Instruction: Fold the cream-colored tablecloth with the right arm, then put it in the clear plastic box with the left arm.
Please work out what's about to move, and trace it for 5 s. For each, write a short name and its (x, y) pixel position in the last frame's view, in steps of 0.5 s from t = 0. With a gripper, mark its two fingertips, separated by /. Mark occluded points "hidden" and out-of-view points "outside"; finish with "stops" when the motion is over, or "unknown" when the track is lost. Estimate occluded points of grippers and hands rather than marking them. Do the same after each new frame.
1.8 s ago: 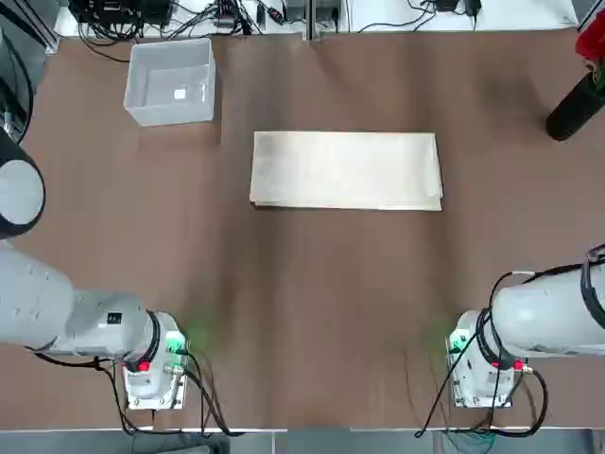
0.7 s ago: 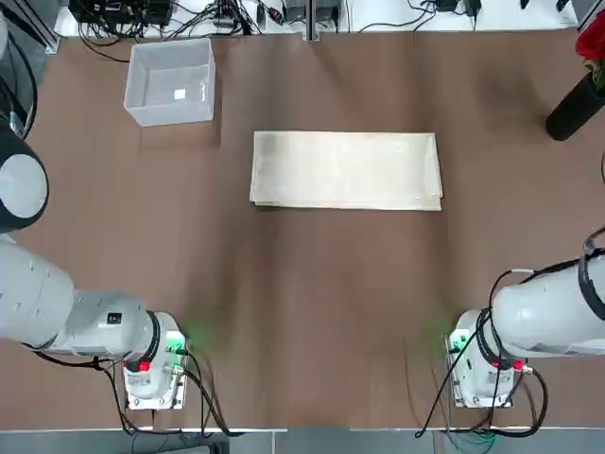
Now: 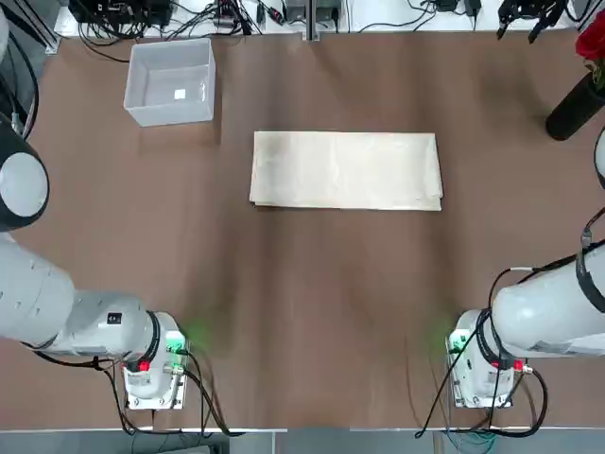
right gripper: (499, 39)/(530, 43) (481, 68)/(509, 74) (463, 93)/(489, 100) (449, 113)/(474, 121) (441, 128)/(465, 136) (434, 138)/(457, 146) (426, 149)/(449, 156) (423, 155)/(446, 162) (419, 161)/(442, 167) (418, 164)/(440, 170) (415, 166)/(438, 171)

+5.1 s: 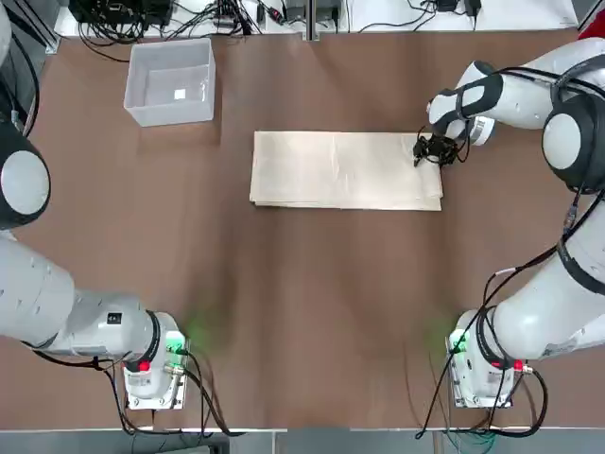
cream-colored tablecloth: (346, 170) (346, 170) (346, 170) (346, 170) (345, 170) (344, 170) (341, 170) (343, 169) (353, 169) (363, 168) (369, 166)
right gripper: (415, 166)/(438, 171) (418, 167)/(433, 171) (419, 168)/(428, 170) (421, 167)/(425, 168) (421, 167)/(424, 168) (420, 166)/(423, 167) (417, 163)/(421, 164) (418, 156)/(422, 157) (426, 144)/(429, 145) (434, 130)/(437, 131) (436, 115)/(439, 116)

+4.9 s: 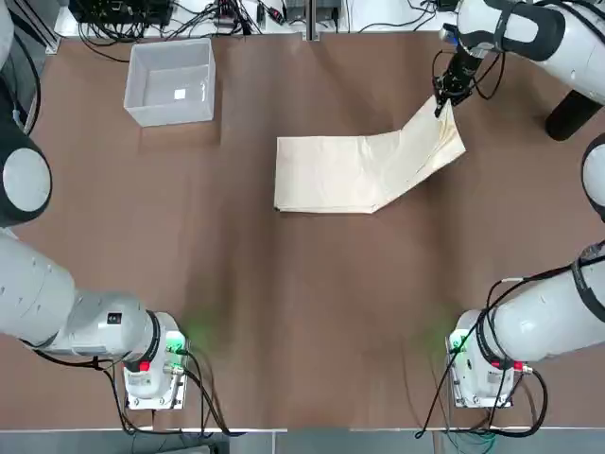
cream-colored tablecloth: (370, 166) (369, 166) (367, 165) (359, 165) (353, 165) (346, 165) (337, 166) (332, 168) (328, 171) stops
right gripper: (437, 117)/(440, 118) (431, 104)/(435, 105) (425, 98)/(429, 99) (416, 97)/(420, 98) (405, 98)/(409, 99) (393, 98)/(397, 99) (379, 97)/(383, 98) (371, 104)/(374, 105) (360, 113)/(364, 114) (355, 110)/(359, 111) (349, 113)/(352, 114)

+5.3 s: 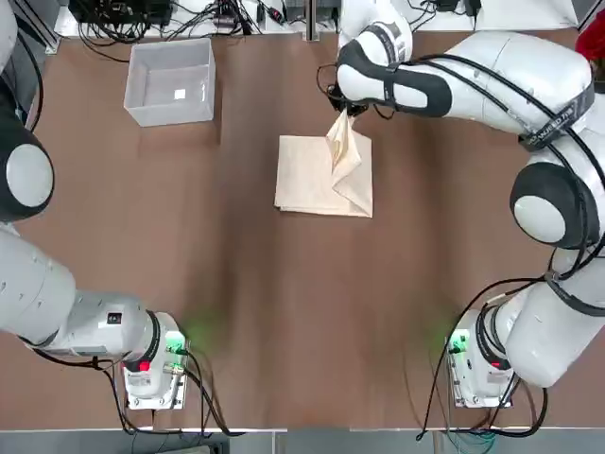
left gripper: outside outside outside outside outside outside outside (149, 52)/(177, 45) (192, 90)/(217, 85) (239, 133)/(261, 128) (257, 154)/(278, 146)
right gripper: (344, 115)/(348, 116) (336, 129)/(339, 130) (329, 131)/(333, 131) (327, 135)/(331, 136) (323, 139)/(332, 142) (320, 136)/(335, 141) (313, 123)/(339, 131) (319, 99)/(348, 108) (352, 68)/(382, 75) (394, 36)/(427, 41) (447, 10)/(481, 18)

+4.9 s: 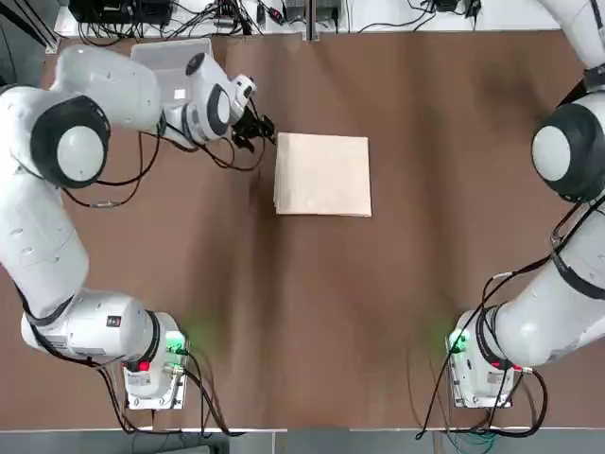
cream-colored tablecloth: (322, 175) (322, 175) (322, 175) (322, 175) (323, 175) (317, 172) (302, 163) (284, 165) (282, 169) (292, 176) (299, 178)
left gripper: (253, 152)/(275, 145) (269, 163)/(289, 153) (275, 165)/(294, 155) (281, 166)/(300, 158) (287, 166)/(293, 163) (282, 159)/(285, 158) (268, 142)/(271, 140) (256, 134)/(259, 133) (259, 133)/(262, 132) (273, 141)/(276, 140) (286, 144)/(289, 143)
right gripper: (441, 11)/(475, 21) (474, 3)/(509, 6) outside outside (516, 2)/(552, 5) outside outside (500, 4)/(535, 4) stops

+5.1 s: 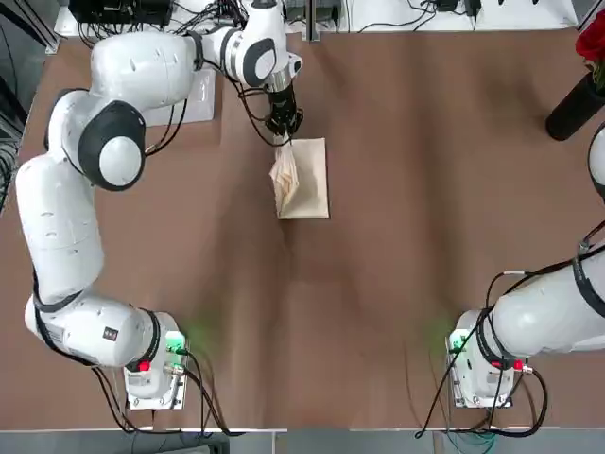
cream-colored tablecloth: (301, 178) (303, 175) (305, 172) (305, 167) (305, 167) (305, 167) (305, 167) (305, 167) (306, 168) (310, 168) (316, 167)
left gripper: (288, 145)/(291, 144) (299, 147)/(303, 146) (304, 142)/(314, 138) (297, 127)/(320, 118) (279, 114)/(303, 105) (268, 140)/(291, 129) (263, 160)/(283, 148) (269, 170)/(287, 155) (282, 167)/(300, 152) (289, 166)/(304, 153) (297, 159)/(302, 154)

